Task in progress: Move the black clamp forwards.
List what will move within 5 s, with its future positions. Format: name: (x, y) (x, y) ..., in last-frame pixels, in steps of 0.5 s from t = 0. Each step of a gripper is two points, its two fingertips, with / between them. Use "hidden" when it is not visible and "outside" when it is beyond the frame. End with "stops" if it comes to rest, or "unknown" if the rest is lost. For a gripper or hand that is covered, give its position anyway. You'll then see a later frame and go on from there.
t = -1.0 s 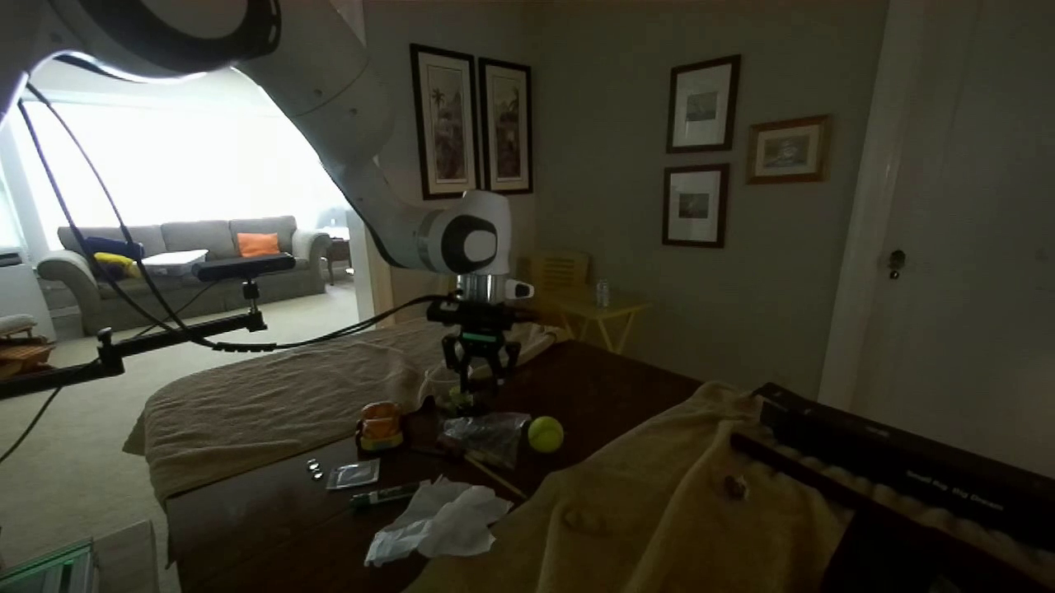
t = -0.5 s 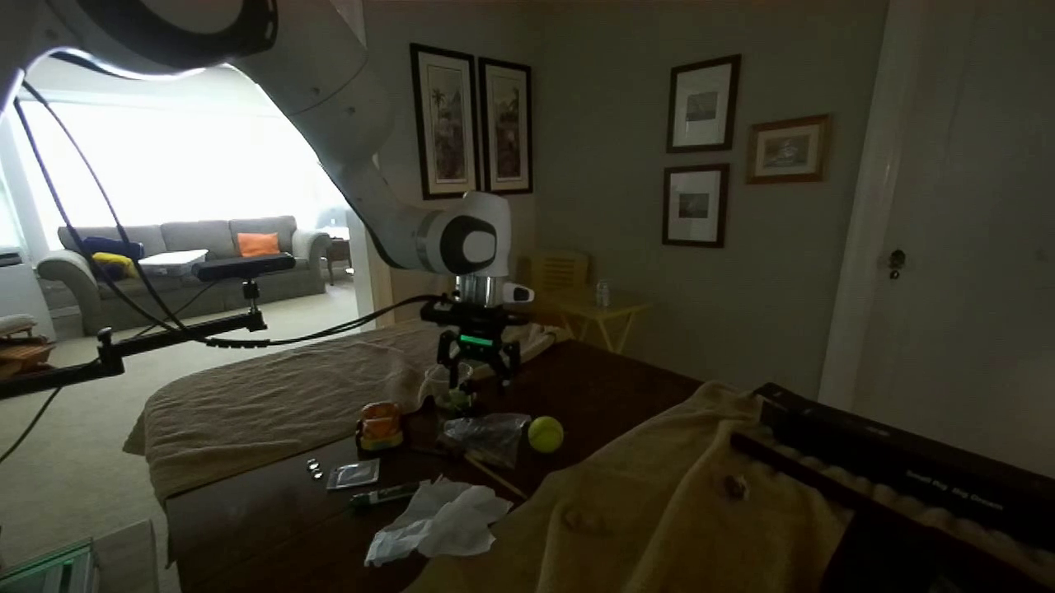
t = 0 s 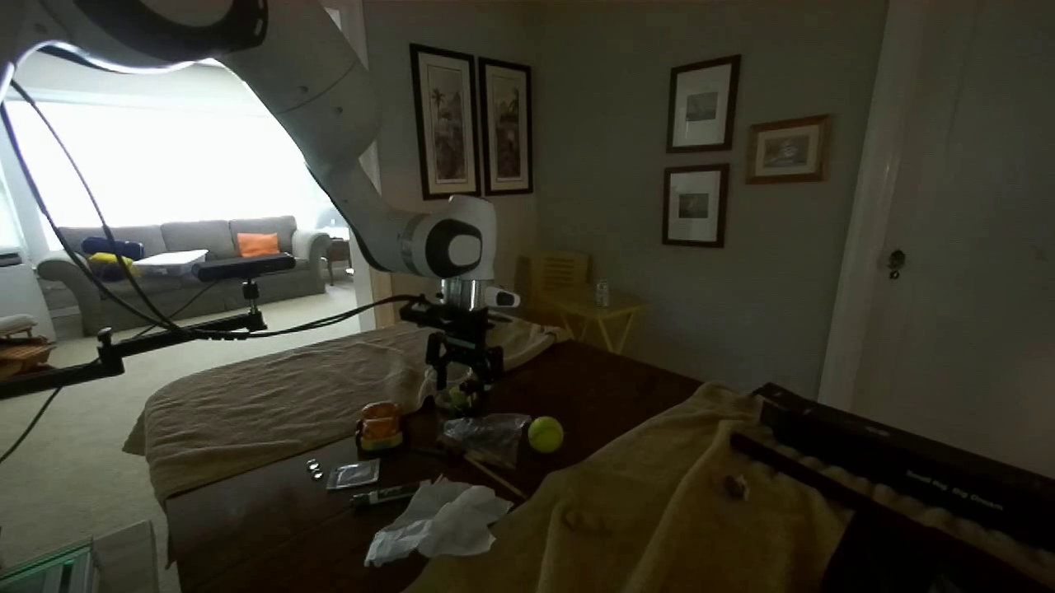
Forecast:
gripper: (483, 401)/(444, 389) (493, 393)/(464, 380) (491, 398)/(466, 384) (480, 407)/(456, 393) (480, 401)/(456, 388) (477, 403)/(460, 393) (470, 402)/(466, 400) (462, 399)/(462, 398) (472, 395)/(455, 389) (485, 392)/(447, 382) (504, 394)/(460, 384)

